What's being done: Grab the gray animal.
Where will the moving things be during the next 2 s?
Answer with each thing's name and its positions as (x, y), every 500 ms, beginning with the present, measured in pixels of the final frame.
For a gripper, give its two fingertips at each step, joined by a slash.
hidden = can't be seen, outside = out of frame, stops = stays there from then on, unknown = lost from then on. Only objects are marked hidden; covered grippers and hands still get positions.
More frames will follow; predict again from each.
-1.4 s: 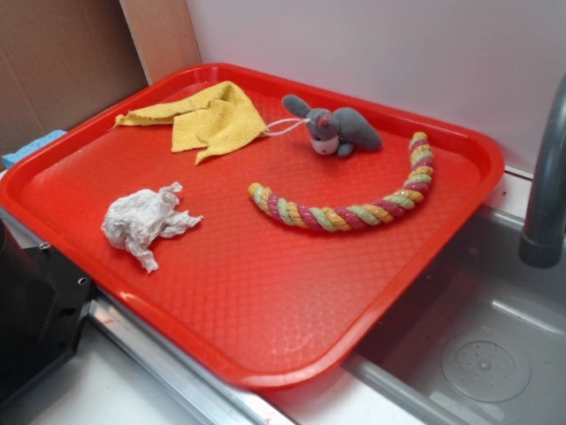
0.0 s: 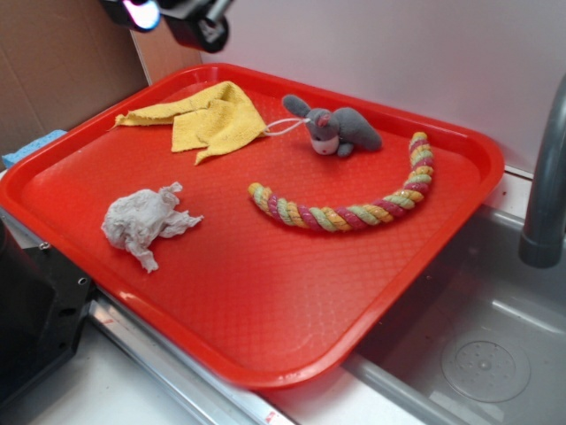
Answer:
robot's right gripper: (154, 29)/(208, 42) (247, 72)/(298, 91) (301, 115)/(348, 134) (320, 131)/(357, 147) (307, 131)/(336, 143)

